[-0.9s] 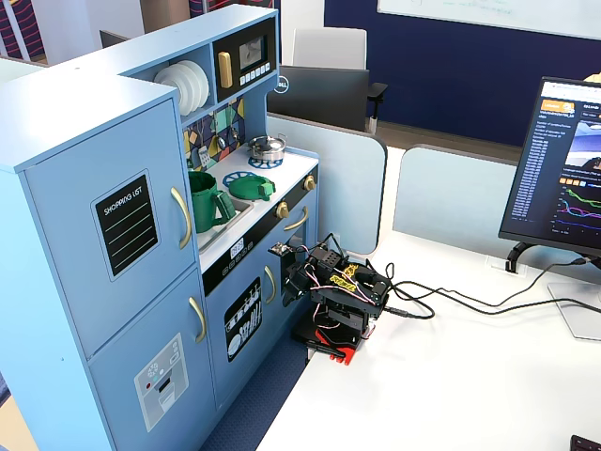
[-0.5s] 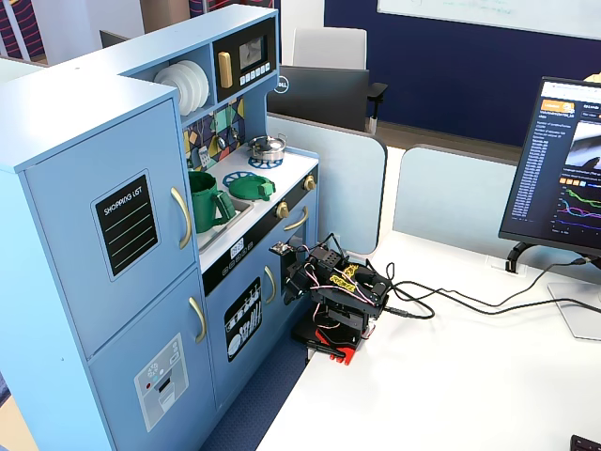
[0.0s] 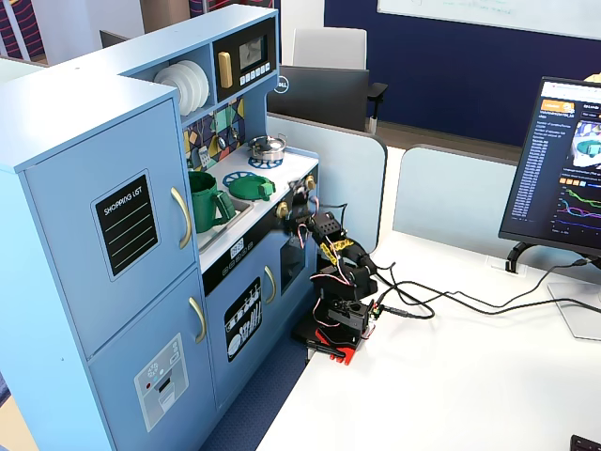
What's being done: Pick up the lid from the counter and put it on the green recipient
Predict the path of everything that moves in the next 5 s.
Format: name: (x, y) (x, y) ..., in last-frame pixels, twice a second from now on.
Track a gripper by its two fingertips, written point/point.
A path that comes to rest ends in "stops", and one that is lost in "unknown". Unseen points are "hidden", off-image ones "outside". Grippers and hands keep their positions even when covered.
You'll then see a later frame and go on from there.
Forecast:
green lid: (252, 188) (252, 188) (250, 188) (249, 188) (234, 165) (216, 152) (203, 163) (200, 173) (200, 180) stops
black robot gripper: (270, 230)/(273, 226) (257, 193)/(262, 190) (256, 190)/(260, 186) (254, 187)/(259, 183) (242, 163)/(248, 160) (227, 150)/(234, 147) (215, 159)/(222, 155) (209, 167)/(218, 162) (206, 174)/(216, 167) (211, 179)/(224, 170) (223, 186)/(240, 174)

